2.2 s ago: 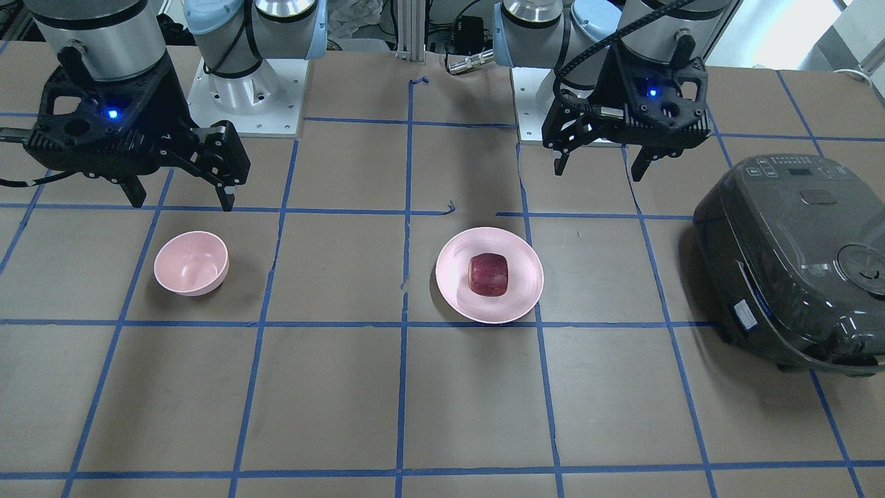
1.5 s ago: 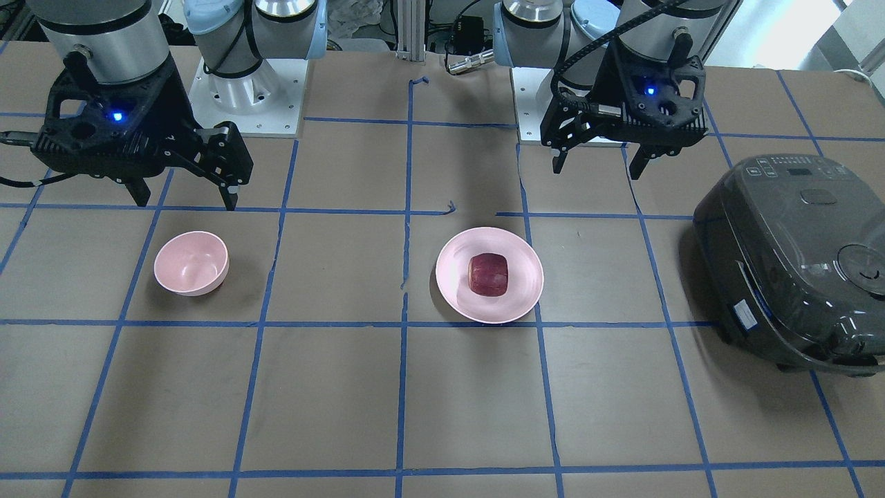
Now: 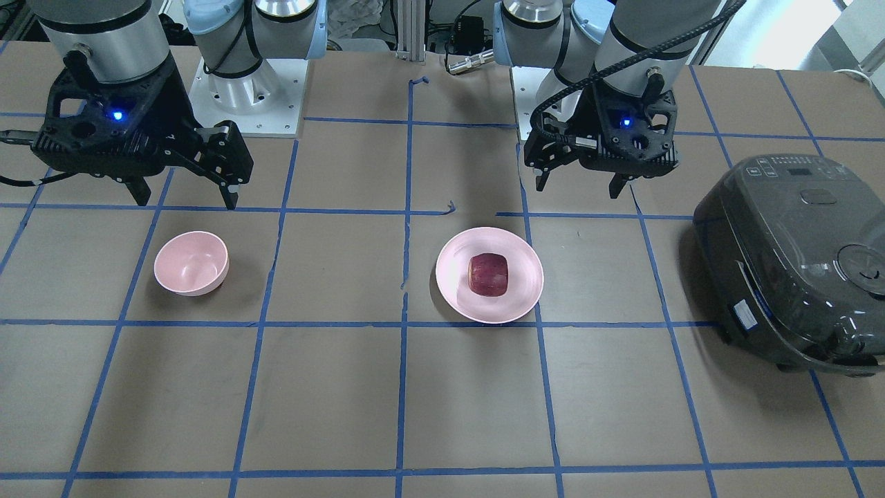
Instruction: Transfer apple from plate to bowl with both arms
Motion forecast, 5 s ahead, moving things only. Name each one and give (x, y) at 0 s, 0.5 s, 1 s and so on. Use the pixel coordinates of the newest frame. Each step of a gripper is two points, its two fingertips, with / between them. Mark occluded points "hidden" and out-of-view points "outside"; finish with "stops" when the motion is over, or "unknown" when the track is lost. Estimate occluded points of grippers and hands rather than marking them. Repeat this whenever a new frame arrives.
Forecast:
small pink bowl: (191, 263) (191, 263) (191, 263) (191, 263) (191, 263) (191, 263) (191, 263) (192, 263) (194, 263) (237, 267) (282, 272)
robot's left gripper: (607, 194)/(541, 189) (612, 197)/(545, 191) (612, 198)/(544, 192) (608, 199)/(541, 193) (568, 226)/(508, 219) (532, 253)/(481, 247) (522, 268)/(474, 263) (510, 275)/(464, 270) (507, 280)/(462, 276) stops
robot's right gripper: (229, 202)/(150, 199) (229, 202)/(150, 198) (229, 202)/(150, 199) (229, 203)/(149, 199) (225, 206)/(146, 202) (167, 231)/(96, 229) (153, 263)/(95, 262) (189, 267)/(144, 266) (173, 266)/(164, 266) (168, 272)/(165, 272) (242, 279)/(240, 279)

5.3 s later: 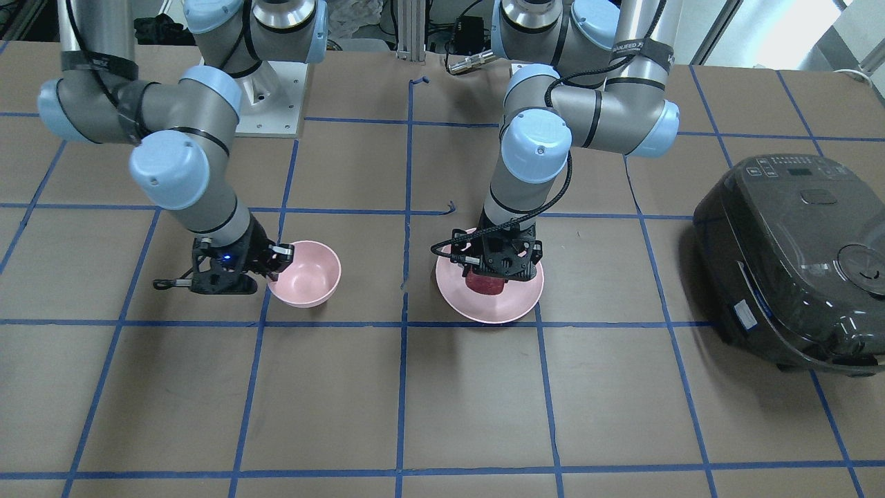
dark red apple: (485, 275) (463, 264) (414, 257) (363, 251) (351, 257) (341, 265) (334, 268) stops
small pink bowl: (304, 274) (328, 265) stops
robot's left gripper: (503, 279)/(467, 274) (485, 269)/(449, 266) (437, 250)/(400, 248) (377, 250)/(340, 254) (357, 260)/(320, 266) (358, 266)/(321, 273) (362, 259)/(311, 266) (409, 240)/(353, 241) (553, 207)/(489, 202) (644, 191)/(576, 190) (652, 187)/(583, 187)
robot's right gripper: (287, 271)/(285, 271) (312, 266)/(291, 267) (263, 274)/(205, 272) (207, 202)/(135, 196) (200, 181)/(125, 174) (208, 178)/(133, 173) (214, 177)/(141, 173) stops

